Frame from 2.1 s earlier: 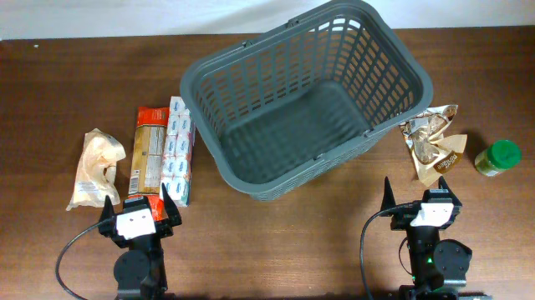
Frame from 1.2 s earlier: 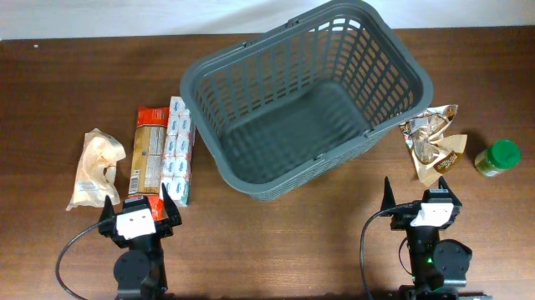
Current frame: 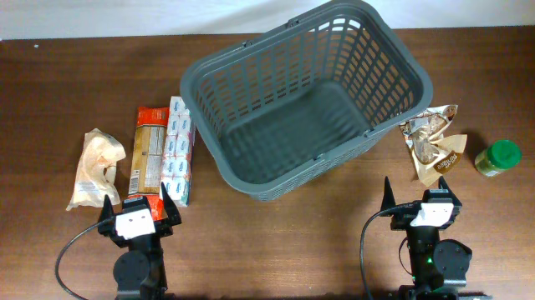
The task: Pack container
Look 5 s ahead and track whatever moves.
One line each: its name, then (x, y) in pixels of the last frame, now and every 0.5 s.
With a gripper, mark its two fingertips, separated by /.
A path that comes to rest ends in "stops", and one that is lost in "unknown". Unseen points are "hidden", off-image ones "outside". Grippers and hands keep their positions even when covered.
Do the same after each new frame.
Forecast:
grey plastic basket: (306, 100) (306, 100) (306, 100) (306, 100) (306, 100) (306, 100) (306, 100) (306, 100) (311, 94) (319, 84) (322, 81)
robot's left gripper: (113, 196)/(160, 184) (108, 189)/(159, 181) (94, 134)/(153, 133) (109, 102)/(166, 105) (189, 133)/(189, 133) (254, 187)/(254, 187) (274, 213)/(274, 213) (284, 210)/(284, 210) (272, 191)/(272, 191) (245, 154)/(245, 154) (213, 124)/(213, 124)
robot's right gripper: (389, 179)/(435, 178) (380, 192)/(425, 184) (412, 163)/(470, 150) (409, 130)/(464, 113) (423, 94)/(424, 94) (417, 72)/(417, 72) (403, 74)/(403, 74) (397, 91)/(397, 91) (396, 111)/(396, 111) (390, 118)/(390, 118) (429, 69)/(429, 69)

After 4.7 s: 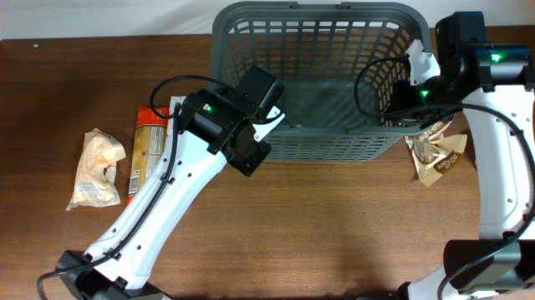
grey plastic basket: (322, 81) (322, 81) (322, 81) (311, 80) (299, 80) stops
multipack of pocket tissues: (177, 151) (177, 151) (177, 151) (177, 151) (177, 151) (177, 151) (177, 151) (177, 151) (177, 151) (167, 106) (156, 62)
robot's left gripper: (241, 151)/(241, 151) (164, 117)/(164, 117) (115, 121)/(115, 121) (115, 132)/(115, 132) (115, 136)/(116, 136) (106, 143)/(131, 140) (142, 146)/(176, 145) (162, 137)/(198, 145) (167, 146)/(192, 150) (178, 139)/(182, 140) (134, 39)/(140, 40)
robot's right gripper: (388, 115)/(388, 115) (469, 60)/(469, 60) (459, 59)/(459, 59) (422, 49)/(422, 49) (405, 44)/(405, 44) (471, 42)/(472, 43) outside stops

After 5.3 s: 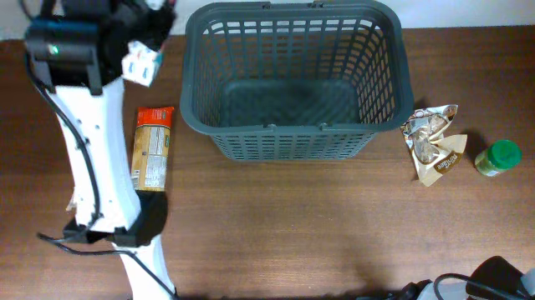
multipack of pocket tissues: (150, 35) (235, 47) (289, 61) (297, 77) (297, 88) stops
orange spaghetti packet: (150, 165) (150, 165) (150, 165) (150, 165) (150, 165) (150, 165) (150, 165) (149, 164) (144, 153) (182, 129) (249, 101)
robot's left gripper: outside/(170, 2) (279, 26)/(279, 33) (284, 59)/(284, 64) (294, 63)/(296, 86) (263, 31)/(287, 73) (72, 61)/(130, 61) (118, 138)/(157, 134) (137, 160)/(168, 158) (150, 160)/(152, 160) (111, 48)/(113, 49) (274, 9)/(275, 12)

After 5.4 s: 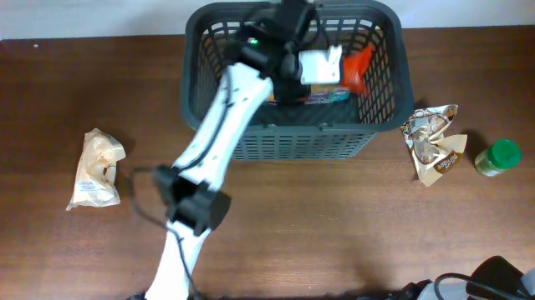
orange spaghetti packet: (303, 79) (298, 96) (293, 112) stops
pale beige pouch: (96, 169) (96, 169) (96, 169) (96, 169) (99, 169) (102, 168) (90, 147) (134, 70) (241, 68) (299, 106) (322, 121)
robot's left gripper: (305, 72)/(306, 74) (289, 84)/(300, 119) outside/(185, 28) (42, 113)/(94, 107) (81, 157)/(119, 152) (102, 169)/(110, 168) (78, 131)/(79, 131) (63, 4)/(64, 4) (291, 27)/(291, 27) (326, 95)/(326, 99) (51, 16)/(123, 17)

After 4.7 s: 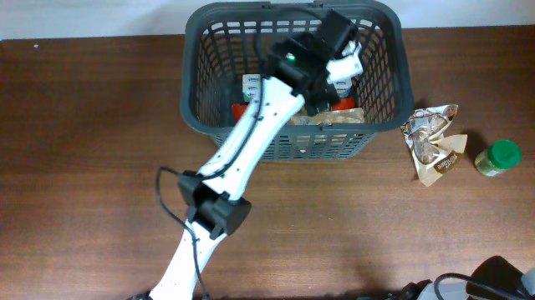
jar with green lid: (497, 157) (497, 157) (497, 157) (497, 157) (494, 157) (492, 157) (492, 159) hidden (365, 52) (303, 96) (291, 105)
robot's left gripper: (305, 58)/(323, 98) (29, 84)/(85, 68) (56, 120)/(104, 104) stops
robot's right gripper: outside outside (508, 115)/outside (489, 142)/(523, 167) (477, 147)/(502, 168) (478, 151)/(499, 168) (503, 125)/(522, 142) outside (308, 57)/(330, 53) (299, 76)/(337, 70) outside

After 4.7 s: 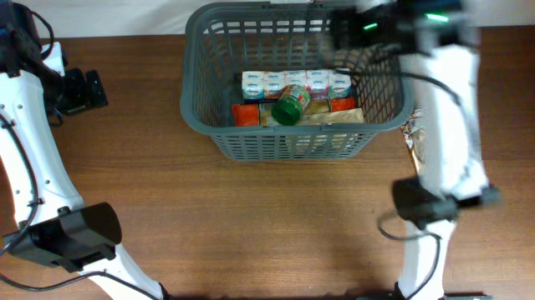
crumpled tan and brown snack bag: (434, 143) (434, 143) (434, 143) (434, 143) (428, 140) (443, 122) (459, 104) (407, 56) (327, 58) (256, 91) (254, 98)
robot's right gripper: (329, 33)/(376, 26) outside (454, 101)/(489, 112) (424, 126)/(454, 133) (410, 135)/(433, 140) (426, 136)/(429, 137) (453, 122)/(453, 122) outside (292, 50)/(292, 50) (256, 89)/(260, 87) (264, 61)/(299, 53)

